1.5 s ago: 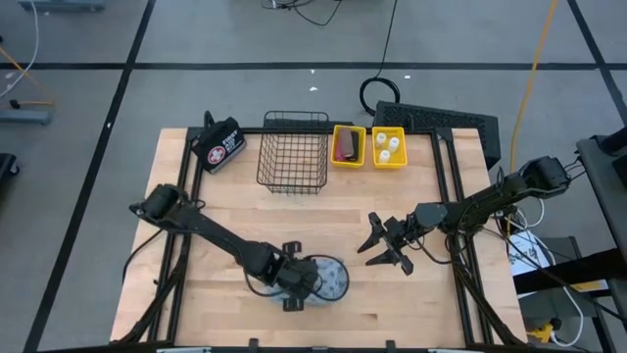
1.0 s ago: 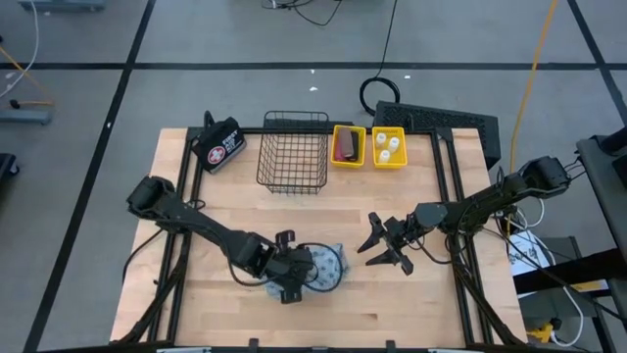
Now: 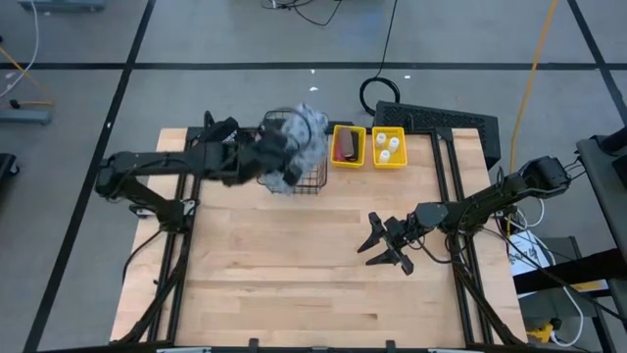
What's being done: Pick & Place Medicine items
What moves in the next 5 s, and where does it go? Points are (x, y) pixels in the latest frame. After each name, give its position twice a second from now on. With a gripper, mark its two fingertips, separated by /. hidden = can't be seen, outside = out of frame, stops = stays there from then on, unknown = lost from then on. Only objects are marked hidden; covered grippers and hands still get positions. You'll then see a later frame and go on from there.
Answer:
light blue patterned cloth: (298, 148) (298, 155) (298, 161) (298, 168) stops
robot's left gripper: (290, 145)/(295, 149) (285, 123)/(290, 126) (292, 141)/(297, 144) (301, 159)/(306, 162) (300, 161)/(312, 170) (300, 146)/(313, 158) (266, 150)/(274, 167) (257, 169)/(260, 188) (237, 174)/(239, 193) (243, 182)/(244, 201) (247, 183)/(248, 202)
robot's right gripper: (365, 263)/(358, 252) (365, 263)/(358, 252) (365, 263)/(358, 252) (365, 263)/(358, 252) (364, 261)/(357, 250) (363, 261)/(357, 250) (392, 263)/(382, 254) (398, 248)/(388, 238) (409, 227)/(402, 216) (410, 217)/(405, 205) (406, 214)/(402, 203)

